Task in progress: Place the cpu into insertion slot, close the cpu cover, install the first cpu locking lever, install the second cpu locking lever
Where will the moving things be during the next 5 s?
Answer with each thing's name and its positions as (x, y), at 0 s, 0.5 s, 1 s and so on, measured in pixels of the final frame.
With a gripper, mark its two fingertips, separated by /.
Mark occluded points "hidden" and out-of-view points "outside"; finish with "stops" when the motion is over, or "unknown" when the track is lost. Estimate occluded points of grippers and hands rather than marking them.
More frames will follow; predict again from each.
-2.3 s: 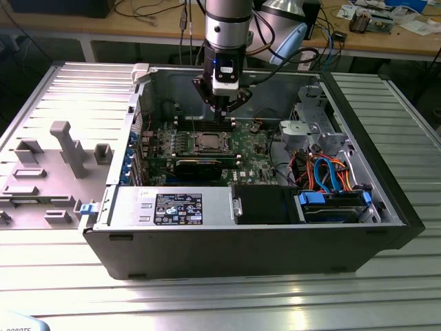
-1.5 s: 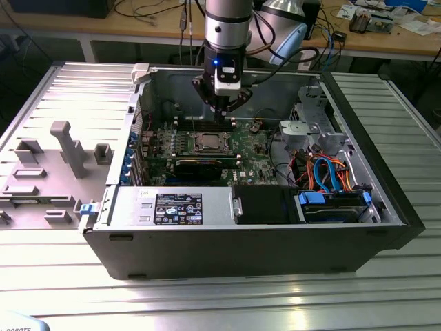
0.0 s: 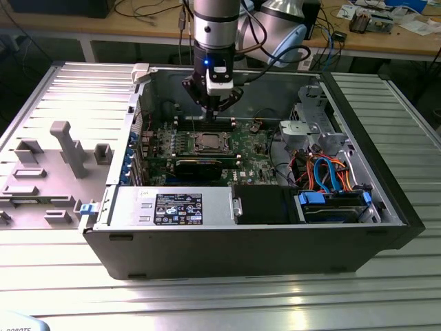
gripper: (211, 122)/(211, 122) (212, 122)/(212, 122) (213, 123)/(213, 123) (211, 123)/(210, 123) (204, 123)/(204, 123) (200, 123)/(200, 123) (195, 123)/(195, 123) (193, 124)/(193, 124) (192, 124)/(192, 124) (187, 124)/(187, 124) (186, 123)/(186, 123)

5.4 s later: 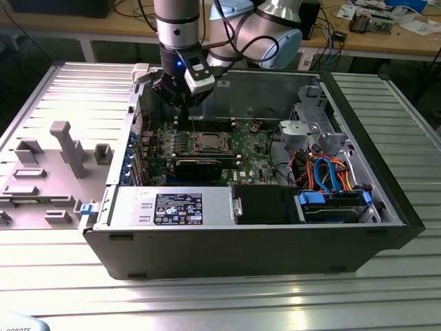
metal cpu locking lever: (193, 121) (193, 121) (193, 121) (193, 121) (194, 121) (195, 121) (196, 121) (198, 123) stops
gripper: (186, 120)/(186, 120) (186, 119)/(186, 119) (186, 118)/(186, 118) (188, 118)/(188, 118) (190, 118)/(190, 118) (192, 118)/(191, 118) (193, 118)/(193, 118) (195, 118)/(195, 118) (196, 118)/(196, 118) (198, 118)/(198, 118) (202, 119)/(202, 119)

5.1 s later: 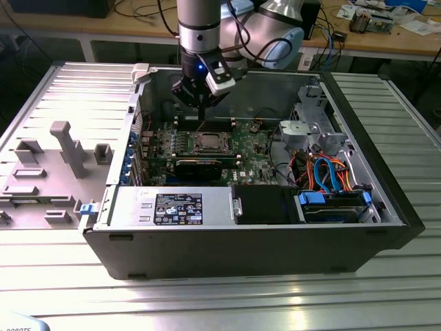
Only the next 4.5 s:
gripper: (202, 119)/(202, 119) (204, 119)/(203, 119) (206, 120)/(205, 120) (208, 121)/(208, 121) (210, 122)/(209, 122) (211, 123)/(211, 123) (210, 123)/(209, 123) (208, 123)/(208, 123) (210, 123)/(210, 123) (212, 123)/(212, 123)

